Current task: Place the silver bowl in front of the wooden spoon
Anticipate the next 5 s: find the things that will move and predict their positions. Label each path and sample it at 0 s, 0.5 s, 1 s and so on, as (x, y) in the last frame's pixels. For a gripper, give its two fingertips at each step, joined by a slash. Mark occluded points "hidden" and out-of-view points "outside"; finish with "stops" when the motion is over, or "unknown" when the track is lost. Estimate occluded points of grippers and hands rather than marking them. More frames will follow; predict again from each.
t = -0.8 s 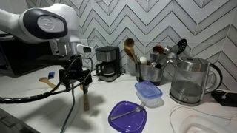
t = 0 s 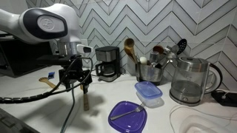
gripper: (86, 93)/(70, 91) (73, 83)/(59, 84) (55, 77)/(42, 80) (57, 74)/(44, 78) (57, 74)/(44, 78) (59, 75)/(47, 79) (63, 75)/(53, 80) (65, 74)/(57, 79) (67, 75)/(60, 79) (66, 77)/(64, 79) (67, 78)/(65, 80)

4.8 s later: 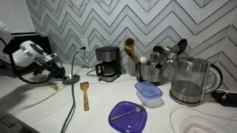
silver bowl: (71, 79) (71, 79) (71, 78) (62, 73) (54, 69) (44, 66) (33, 68) (23, 69) (18, 72) (19, 75) (21, 81)
gripper: (67, 78)/(65, 79) (67, 79)/(66, 80) (66, 78)/(65, 78) (63, 74)/(63, 74) (51, 69)/(51, 69) (36, 68)/(35, 68) (17, 69)/(17, 69) (8, 69)/(8, 70) (9, 71)/(8, 71) (8, 74)/(8, 74) (12, 81)/(11, 81)

